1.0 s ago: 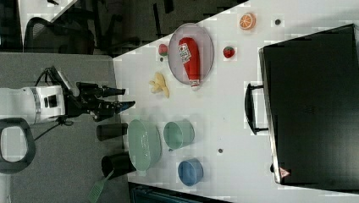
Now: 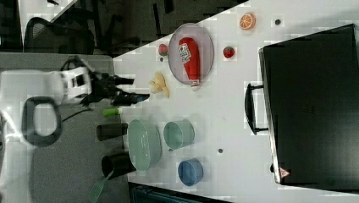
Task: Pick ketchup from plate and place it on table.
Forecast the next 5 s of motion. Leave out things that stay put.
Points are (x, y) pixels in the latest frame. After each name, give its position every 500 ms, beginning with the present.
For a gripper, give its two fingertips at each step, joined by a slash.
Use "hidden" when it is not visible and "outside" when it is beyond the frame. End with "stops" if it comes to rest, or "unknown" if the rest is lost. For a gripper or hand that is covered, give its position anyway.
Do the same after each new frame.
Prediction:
red ketchup bottle: (190, 61) (190, 61) (190, 61) (190, 61) (190, 61) (189, 60) (187, 60) (171, 58) (175, 75) (185, 97) (194, 109)
black robot gripper: (134, 81)/(150, 96) (161, 81)/(172, 87) (176, 76)/(185, 79) (182, 70)/(190, 71) (187, 63)/(196, 64) (188, 59)/(197, 61) (186, 58)/(195, 59) (171, 56)/(180, 57) (174, 75)/(184, 75) (182, 98)/(193, 99) (180, 107)/(192, 109)

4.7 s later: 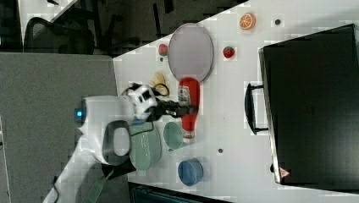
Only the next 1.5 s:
red ketchup bottle: (189, 106) (198, 112) (206, 118) (214, 124)
black robot gripper: (186, 109)/(197, 109) (175, 105)/(188, 110) (164, 101)/(179, 110) (152, 97)/(170, 110)

